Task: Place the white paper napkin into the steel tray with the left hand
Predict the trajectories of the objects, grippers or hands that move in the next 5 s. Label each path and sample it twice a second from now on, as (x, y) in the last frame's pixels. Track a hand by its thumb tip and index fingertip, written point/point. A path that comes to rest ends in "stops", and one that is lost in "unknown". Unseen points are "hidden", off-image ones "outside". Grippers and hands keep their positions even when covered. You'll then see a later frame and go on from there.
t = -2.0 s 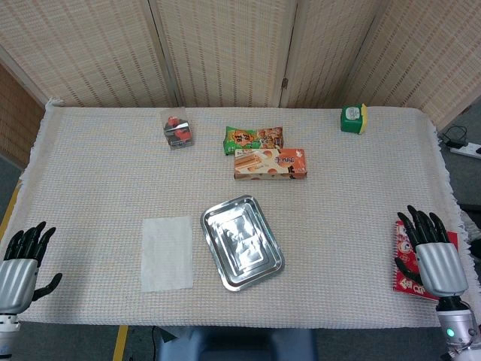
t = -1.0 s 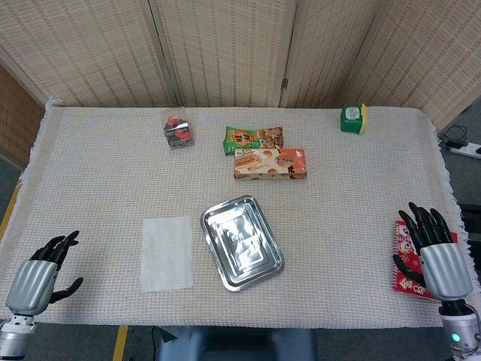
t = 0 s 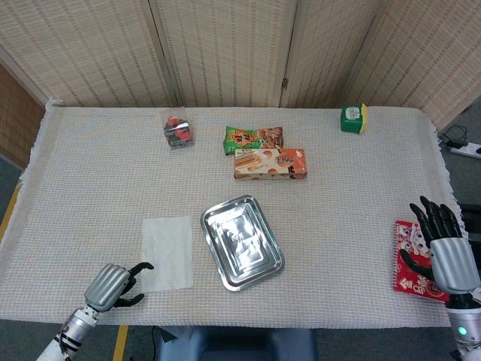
white paper napkin: (167, 253) (167, 253) (167, 253) (167, 253) (167, 253) (168, 251) (166, 246) (162, 233) (150, 231) (168, 214) (200, 221)
left robot hand: (143, 296)/(153, 268) (152, 297)/(160, 275) (155, 299)/(162, 278) (153, 294)/(161, 275) (151, 290)/(158, 273) (151, 286)/(155, 274) (147, 277)/(151, 267) (145, 262)/(150, 250) (145, 248)/(149, 237) (166, 228)/(169, 217) (196, 239)/(199, 228)
right robot hand: (401, 250)/(411, 205) (401, 251)/(411, 205) (407, 248)/(423, 202) (405, 250)/(422, 203) (404, 250)/(421, 204) (403, 250)/(419, 204) (403, 250)/(418, 204) (404, 250)/(419, 204) (403, 251)/(417, 205) (410, 252)/(427, 204) (414, 253)/(434, 204)

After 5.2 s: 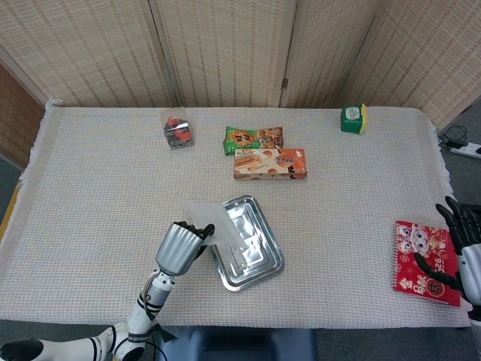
white paper napkin: (213, 223) (229, 235) (238, 243) (238, 242) (237, 243) (234, 244) (234, 244) (234, 244) (234, 244) (237, 245) (240, 244)
left robot hand: (207, 243)/(211, 232) (222, 257)/(227, 249) (231, 268)/(238, 258) (228, 274)/(243, 252) (227, 276)/(248, 245) (219, 275)/(243, 242) (213, 282)/(236, 252) (201, 276)/(213, 257) (209, 280)/(220, 265) (215, 284)/(226, 270) (221, 283)/(232, 269)
right robot hand: (416, 253)/(437, 205) (420, 253)/(443, 204) (428, 255)/(453, 205) (453, 261)/(479, 212) (462, 266)/(479, 218) (452, 268)/(479, 219) (449, 269)/(479, 219) (446, 267)/(479, 217) (445, 267)/(479, 217) (449, 268)/(479, 219) (449, 270)/(479, 219)

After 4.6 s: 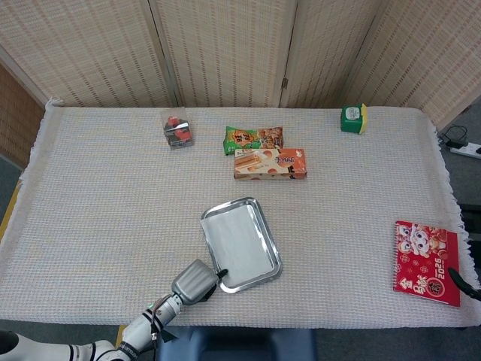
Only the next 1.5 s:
left robot hand: (216, 284)/(227, 272) (222, 283)/(234, 269) (222, 281)/(233, 268) (210, 269)/(225, 250)
right robot hand: (449, 269)/(479, 219) (449, 270)/(479, 220) (448, 269)/(479, 220) (438, 270)/(473, 223)

